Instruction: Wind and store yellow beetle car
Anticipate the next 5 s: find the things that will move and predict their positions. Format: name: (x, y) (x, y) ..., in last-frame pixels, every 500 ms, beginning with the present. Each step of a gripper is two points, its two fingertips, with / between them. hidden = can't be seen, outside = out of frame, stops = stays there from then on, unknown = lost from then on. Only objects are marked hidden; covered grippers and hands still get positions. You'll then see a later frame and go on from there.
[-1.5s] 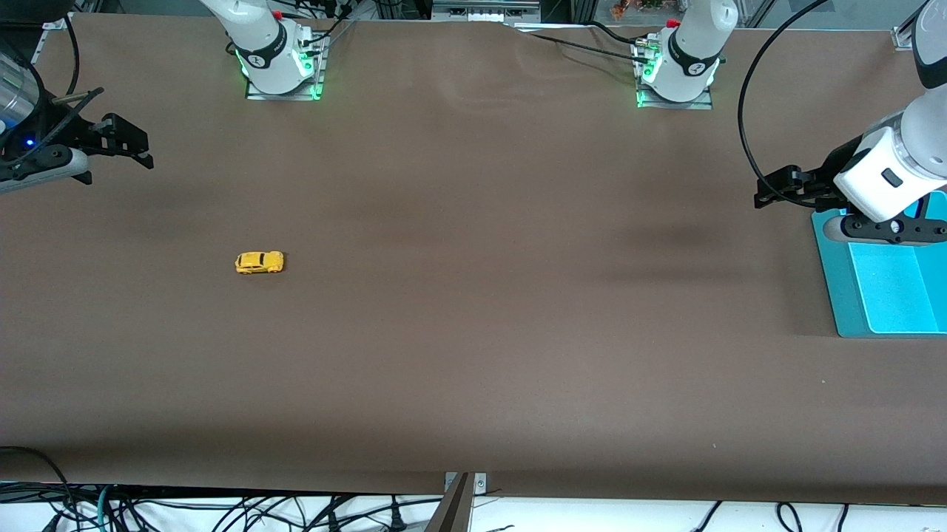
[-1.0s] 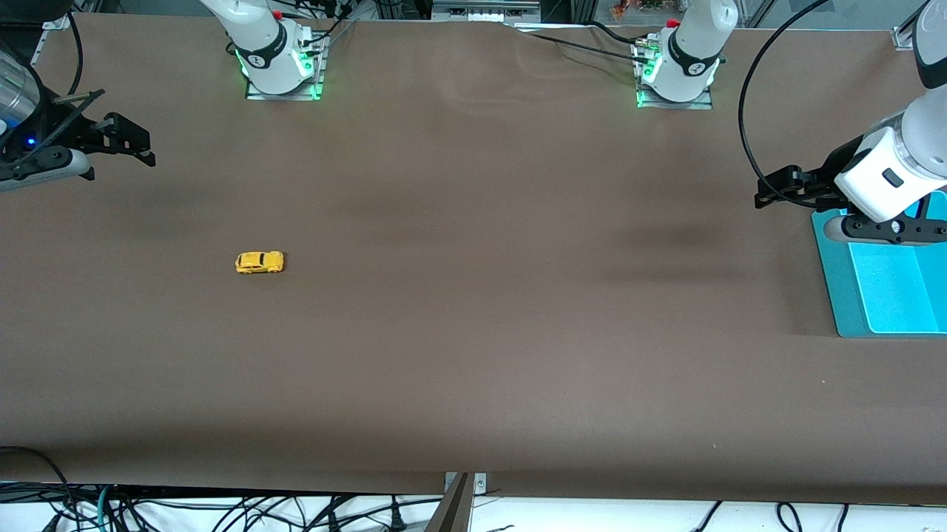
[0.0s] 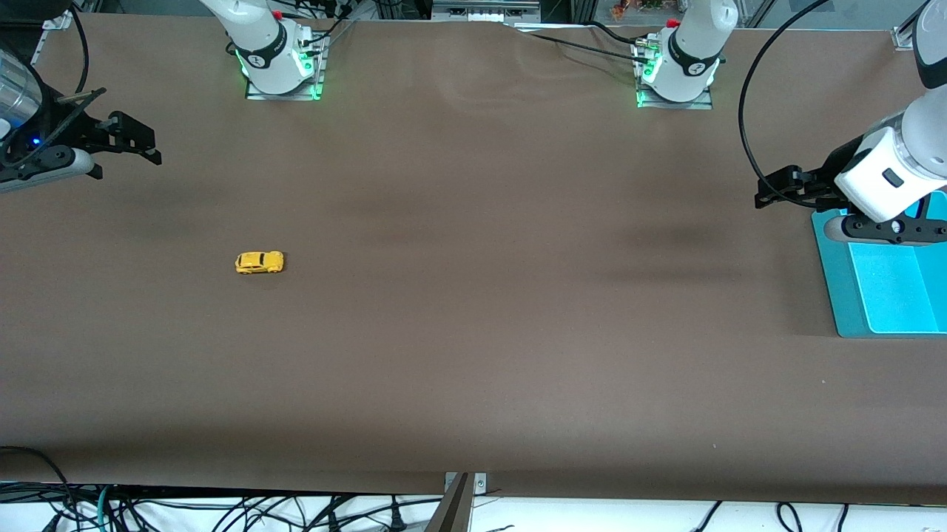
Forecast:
yellow beetle toy car: (260, 262) (260, 262) (260, 262) (260, 262) (260, 262) (260, 262) (260, 262) (260, 262) (268, 261) (276, 260) (282, 260)
robot's left gripper: (760, 201)/(816, 204) (760, 201)/(816, 204) (760, 201)/(816, 204) (760, 201)/(816, 204) (760, 201)/(816, 204) (760, 198)/(816, 208) (762, 191)/(814, 216) (760, 186)/(806, 220) (759, 188)/(796, 231) (759, 191)/(787, 237) (757, 194)/(780, 242)
robot's right gripper: (103, 173)/(157, 160) (103, 173)/(157, 160) (103, 173)/(157, 159) (104, 173)/(157, 159) (113, 179)/(165, 166) (161, 219)/(207, 207) (208, 244)/(243, 221) (233, 270)/(250, 235) (248, 274)/(259, 241) (260, 268)/(265, 252) (279, 269)/(281, 252)

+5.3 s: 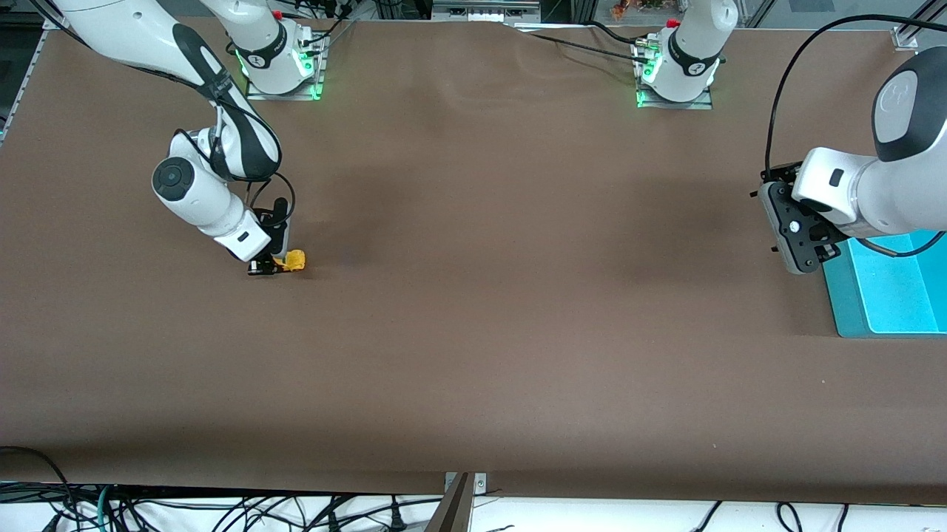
yellow beetle toy car: (283, 260) (262, 263) (220, 263) (193, 260) (210, 258) (312, 255) (454, 250) (588, 247) (649, 246) (667, 245) (669, 245)
robot's left gripper: (758, 195)/(778, 245) (758, 197)/(777, 246) (751, 200)/(765, 250) (747, 202)/(759, 252) (746, 204)/(757, 253) (749, 231)/(767, 281) (747, 225)/(764, 274) (745, 219)/(755, 265) (730, 218)/(738, 261) (708, 217)/(714, 257) (685, 218)/(690, 256)
robot's right gripper: (279, 269)/(281, 253) (258, 272)/(262, 255) (213, 271)/(218, 255) (175, 267)/(180, 251) (183, 270)/(188, 244) (173, 289)/(179, 251) (115, 284)/(134, 241) (95, 249)/(135, 211) (94, 207)/(149, 188) (91, 184)/(149, 175) (106, 184)/(162, 175)

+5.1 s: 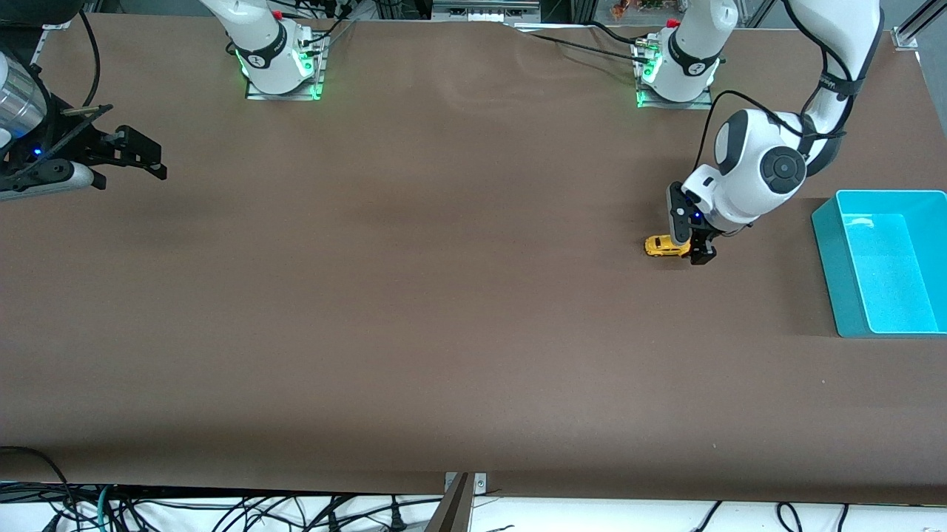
yellow beetle toy car: (669, 245) (669, 245) (669, 245) (669, 251) (698, 256) (793, 247) (838, 238) (874, 229) (875, 240) stops
robot's left gripper: (683, 219)/(688, 255) (666, 229)/(672, 264) (663, 233)/(668, 261) (663, 241)/(667, 259) (691, 245)/(695, 266) (792, 238)/(797, 259) (861, 216)/(866, 236) (878, 214)/(880, 234) (871, 229)/(873, 248) (889, 227)/(893, 262) (889, 228)/(897, 271)
robot's right gripper: (106, 184)/(162, 175) (91, 184)/(149, 177) (85, 184)/(144, 177) stops

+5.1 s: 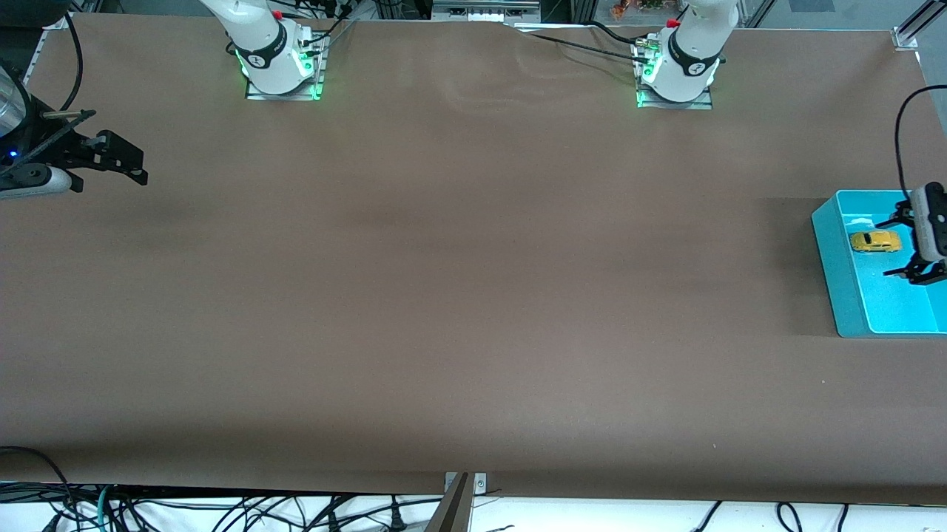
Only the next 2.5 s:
robot's left gripper: (882, 228)/(890, 271) (812, 233)/(833, 280) (753, 219)/(797, 259) (741, 193)/(794, 211) (764, 170)/(816, 182) (760, 179)/(812, 188)

